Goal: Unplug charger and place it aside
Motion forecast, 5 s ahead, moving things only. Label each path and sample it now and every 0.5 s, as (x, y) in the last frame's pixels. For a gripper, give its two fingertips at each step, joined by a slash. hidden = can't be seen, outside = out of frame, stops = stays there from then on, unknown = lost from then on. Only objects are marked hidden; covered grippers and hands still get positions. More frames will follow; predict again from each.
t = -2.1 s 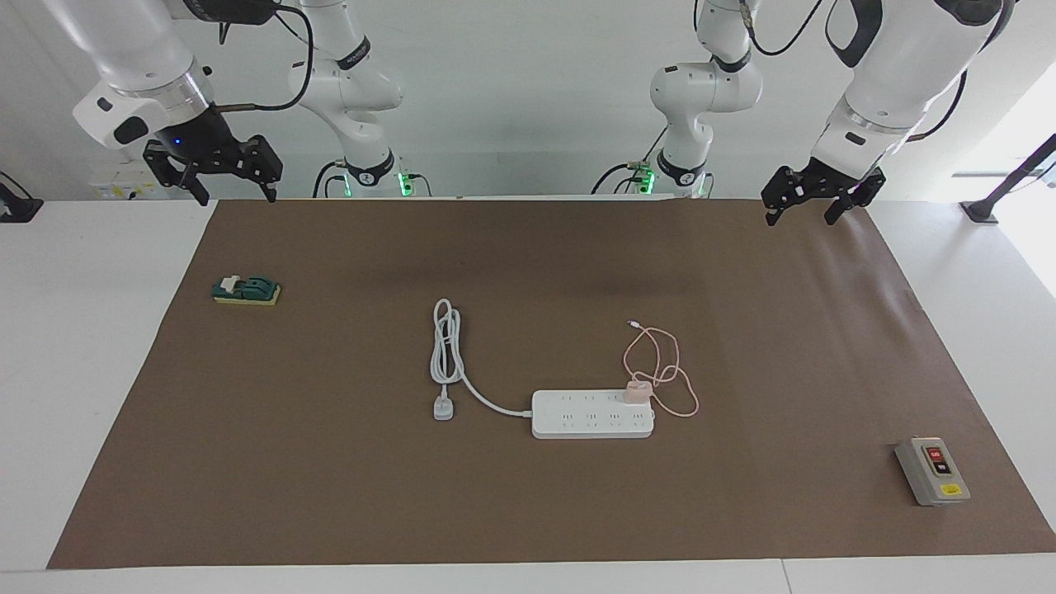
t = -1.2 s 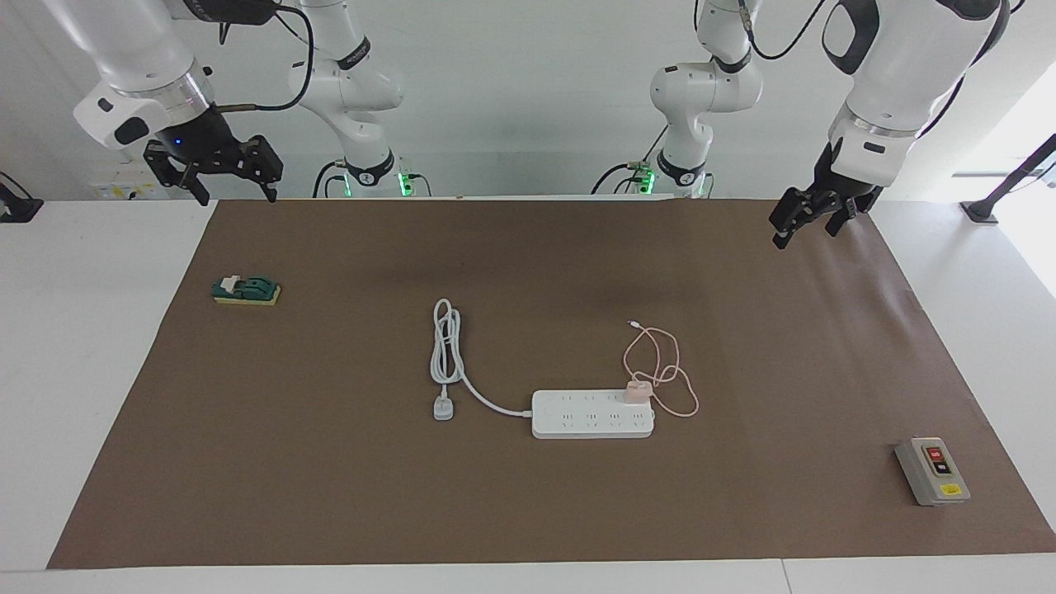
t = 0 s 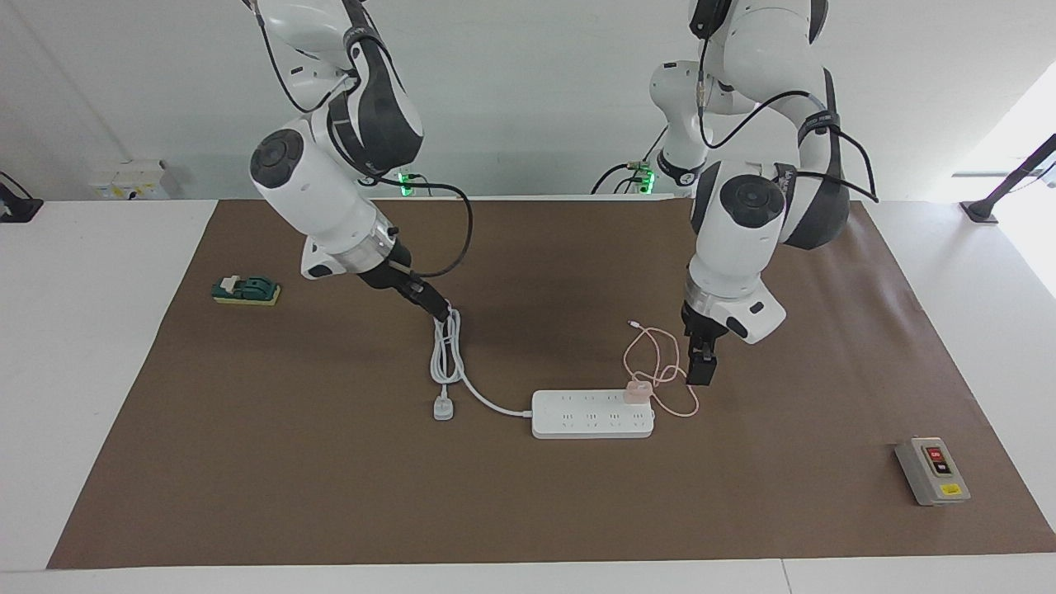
robot's left gripper: (695, 382)/(692, 338) (688, 395)/(678, 350) (660, 398)/(651, 353) (642, 402)/(635, 358) (642, 404)/(635, 359) (643, 405)/(636, 360) (644, 412)/(637, 367) (647, 416)/(639, 372) stops
robot's right gripper: (411, 295)/(444, 317) (475, 336)/(494, 372) (517, 374)/(525, 416) (552, 390)/(559, 434) stops

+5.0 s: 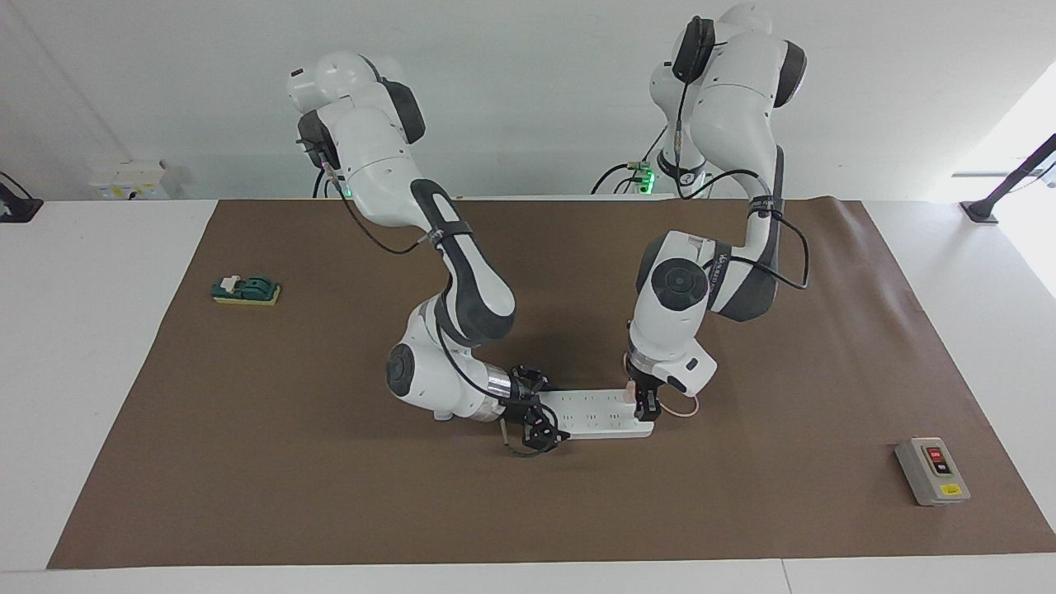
pink charger with cable: (637, 393) (637, 393) (637, 393) (637, 393) (639, 392) (652, 387) (683, 370) (727, 335) (741, 313) (713, 332) (685, 312)
robot's left gripper: (643, 415)/(638, 381) (638, 405)/(635, 390) (638, 405)/(635, 390) (638, 405)/(635, 390) (639, 405)/(636, 390) (659, 401)/(655, 385) (677, 384)/(676, 368) (724, 337)/(731, 324) (735, 309)/(749, 303) (729, 316)/(754, 308) (736, 316)/(780, 309)
robot's right gripper: (555, 394)/(565, 436) (555, 394)/(565, 436) (555, 394)/(565, 436) (555, 394)/(565, 436) (555, 394)/(565, 436) (555, 394)/(565, 436) (555, 394)/(566, 437) (559, 395)/(569, 438) (551, 392)/(560, 435) (520, 382)/(528, 426) (460, 357)/(477, 397)

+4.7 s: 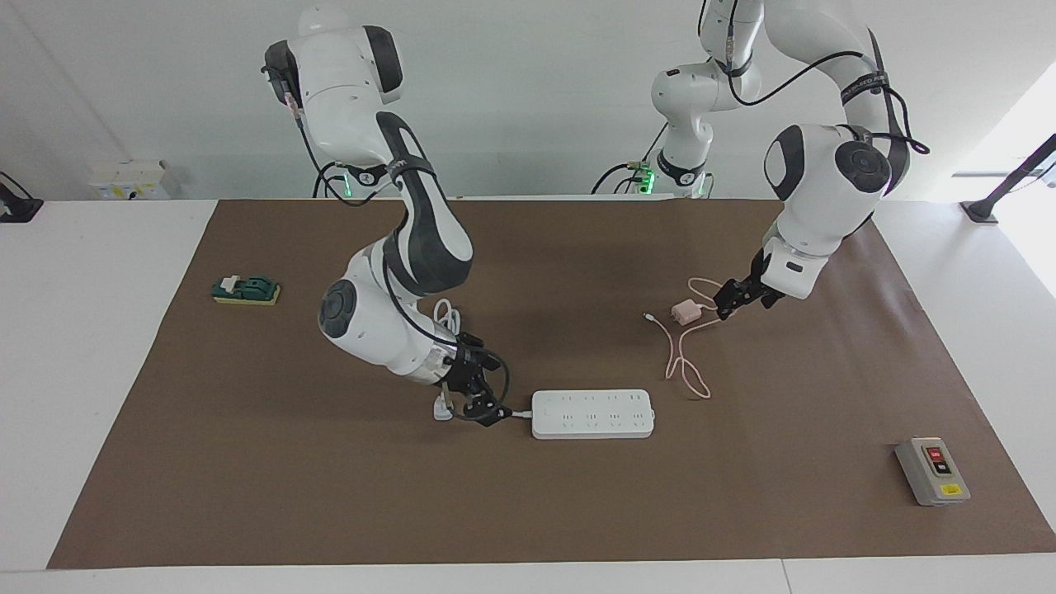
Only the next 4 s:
robot's left gripper: (725, 316)/(766, 305) (771, 312)/(817, 303) (825, 248)/(875, 235) (784, 246)/(836, 238) (778, 233)/(831, 226) (781, 240)/(835, 234) (778, 239)/(834, 236) (772, 236)/(827, 233) (770, 233)/(825, 231)
robot's right gripper: (495, 370)/(505, 413) (423, 343)/(447, 378) (345, 312)/(387, 330) (256, 287)/(313, 286) (213, 214)/(276, 209) (217, 203)/(278, 199) stops

